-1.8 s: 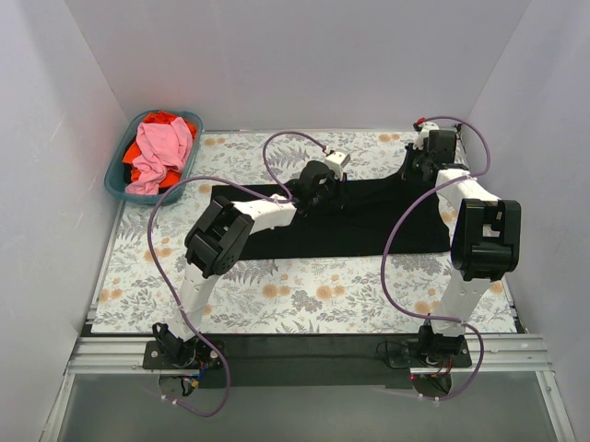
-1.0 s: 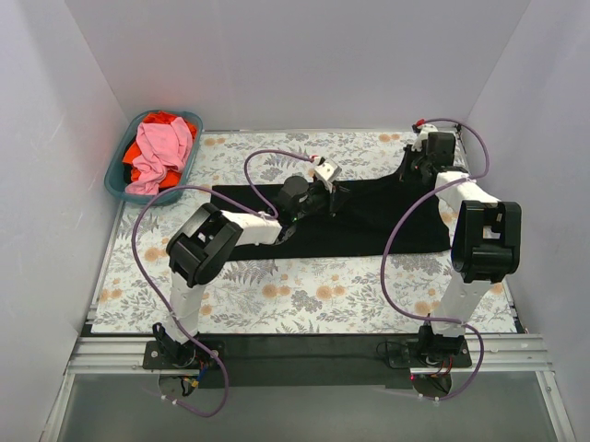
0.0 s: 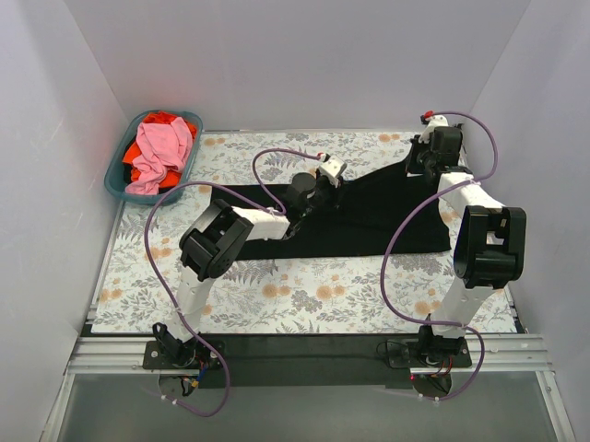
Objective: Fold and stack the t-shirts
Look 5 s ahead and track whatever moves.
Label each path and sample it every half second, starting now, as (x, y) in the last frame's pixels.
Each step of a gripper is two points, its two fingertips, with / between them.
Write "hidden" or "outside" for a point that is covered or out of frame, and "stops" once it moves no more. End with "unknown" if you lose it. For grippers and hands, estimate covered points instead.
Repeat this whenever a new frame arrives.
robot's left gripper: (348, 183)/(350, 184) (348, 194)/(350, 196) (351, 207)/(353, 209) (344, 222)/(348, 227) (317, 198)/(329, 202) (253, 224)/(270, 225) (238, 239)/(255, 240) stops
robot's right gripper: (407, 160)/(407, 160) (406, 177)/(406, 177) (411, 190)/(411, 190) (411, 197)/(419, 198) (378, 171)/(390, 170) (357, 189)/(366, 187) (354, 190)/(356, 189) (353, 193)/(357, 192) (356, 198)/(356, 198) (357, 203)/(357, 203) (356, 194)/(361, 192)

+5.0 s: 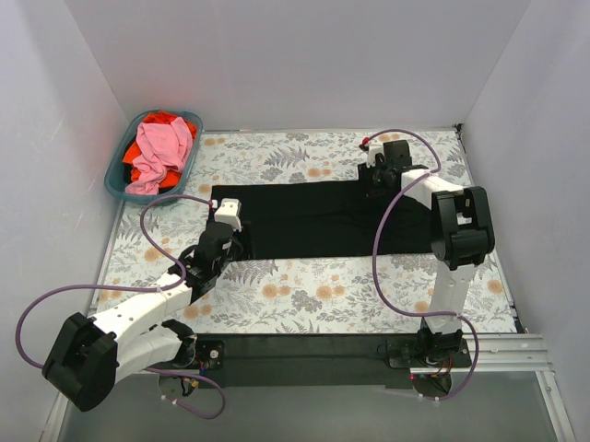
robot's left gripper: (239, 237)/(256, 239) (240, 237)/(257, 239) (240, 237)/(257, 239) (242, 238)/(258, 240) (243, 238)/(260, 241) (243, 239)/(260, 241) (243, 239)/(260, 241) (243, 239)/(260, 241) (243, 239)/(260, 241) (243, 239)/(260, 241) (241, 215)/(257, 214)
robot's right gripper: (356, 194)/(361, 193) (352, 193)/(359, 190) (354, 192)/(354, 192) (361, 194)/(361, 194) (362, 217)/(363, 217) (366, 228)/(374, 227) (355, 214)/(362, 213) (342, 235)/(348, 234) (354, 218)/(360, 217) (352, 239)/(357, 238) (375, 224)/(387, 226)

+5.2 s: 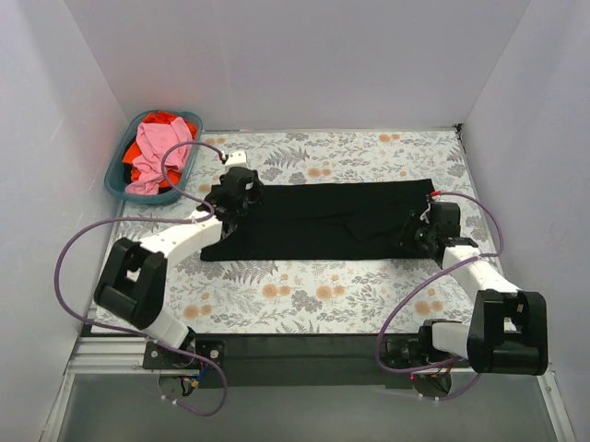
black t-shirt: (324, 221) (323, 220) (320, 219) (327, 232) (327, 238) (325, 237) (317, 228) stops
robot's left gripper: (242, 195)/(257, 193) (241, 198)/(253, 196) (246, 216)/(250, 214) (278, 282)/(299, 276) (258, 253)/(279, 247) (251, 263)/(270, 258) (252, 270)/(271, 264) (242, 259)/(263, 252) (232, 275)/(254, 267) (235, 280)/(256, 272) (240, 291)/(261, 283)
robot's right gripper: (391, 240)/(402, 245) (390, 236)/(399, 242) (384, 196)/(393, 202) (381, 176)/(392, 181) (360, 180)/(371, 182) (351, 170)/(361, 172) (328, 163)/(341, 162) (333, 211)/(350, 207) (335, 303)/(351, 297) (317, 324)/(330, 315) (312, 328)/(325, 316)

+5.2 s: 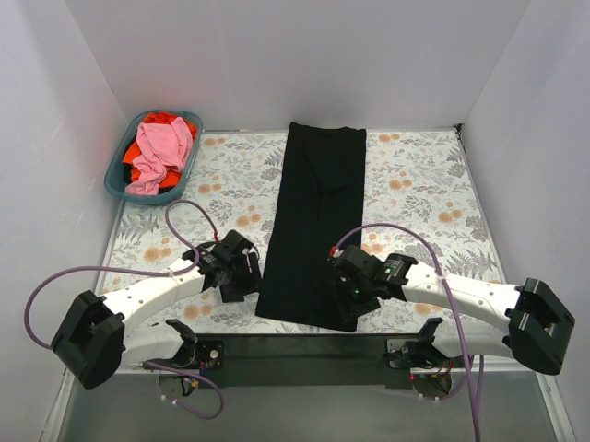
black t-shirt: (317, 228) (317, 228) (317, 228) (317, 228) (316, 228) (318, 209) (319, 195) (319, 190) stops
robot's left gripper: (244, 299)/(265, 292) (253, 308)/(271, 303) (256, 308)/(270, 305) (263, 308)/(265, 308) (261, 312)/(263, 311) (281, 252)/(283, 251) (281, 196)/(283, 196) (282, 190)/(284, 189) (282, 189)/(284, 189) (271, 194)/(286, 189) (290, 199)/(293, 198)
robot's right gripper: (339, 322)/(355, 315) (351, 327)/(367, 323) (346, 331)/(360, 327) (351, 330)/(351, 330) (350, 325)/(350, 325) (347, 258)/(347, 258) (360, 217)/(360, 217) (364, 201)/(364, 201) (361, 201)/(361, 201) (355, 198)/(366, 196) (337, 198)/(337, 198)

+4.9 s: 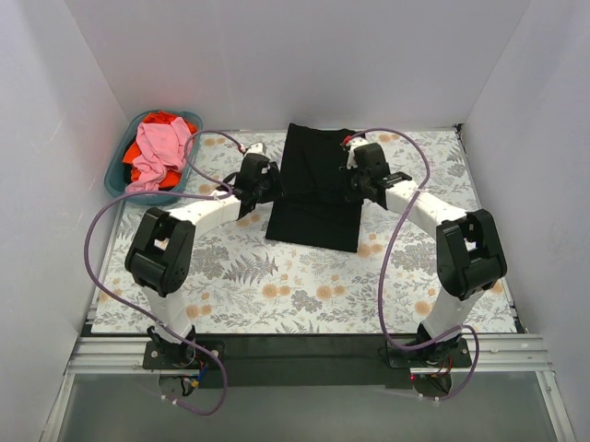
black t-shirt: (318, 188) (318, 188) (310, 210) (307, 218) stops
robot's left gripper: (275, 193)/(286, 190) (294, 224)/(296, 224) (290, 250)/(293, 249) (282, 255)/(286, 254) (275, 274)/(276, 273) (270, 281)/(272, 280) (270, 226)/(272, 225) (269, 215)/(271, 214) (268, 219)/(270, 218) (270, 279)/(271, 278) (245, 273)/(266, 262)
robot's right gripper: (344, 192)/(346, 192) (331, 207)/(331, 207) (332, 171)/(334, 170) (306, 207)/(309, 205) (292, 242)/(293, 242) (287, 195)/(289, 194) (324, 195)/(329, 193) (337, 214)/(341, 214) (341, 219)/(345, 218) (343, 274)/(346, 274) (341, 262)/(356, 260)

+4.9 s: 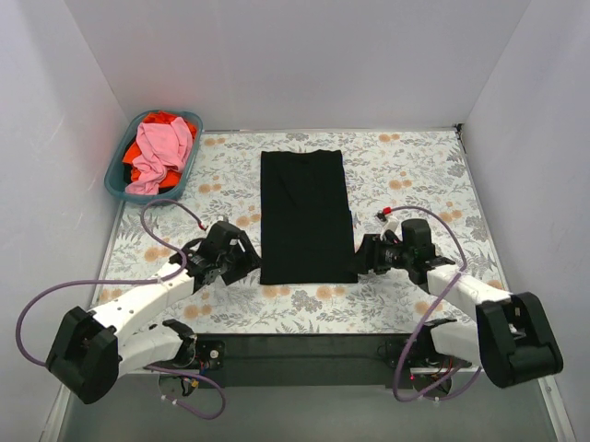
black t-shirt: (307, 218) (307, 218) (307, 218) (307, 218) (307, 218) (304, 259) (304, 249) (304, 241) (303, 236) stops
robot's left gripper: (246, 274)/(264, 264) (253, 281)/(269, 276) (262, 282)/(268, 281) (265, 282)/(268, 281) (265, 283)/(267, 282) (264, 325)/(267, 325) (256, 280)/(258, 278) (254, 245)/(257, 244) (251, 223)/(253, 222) (252, 212)/(255, 211) (254, 207)/(257, 206)
robot's right gripper: (343, 265)/(355, 264) (349, 274)/(371, 270) (349, 279)/(371, 276) (345, 279)/(361, 276) (346, 278)/(346, 278) (363, 323)/(363, 323) (353, 268)/(353, 268) (349, 239)/(349, 239) (344, 219)/(344, 219) (341, 209)/(341, 209) (339, 206)/(339, 206)

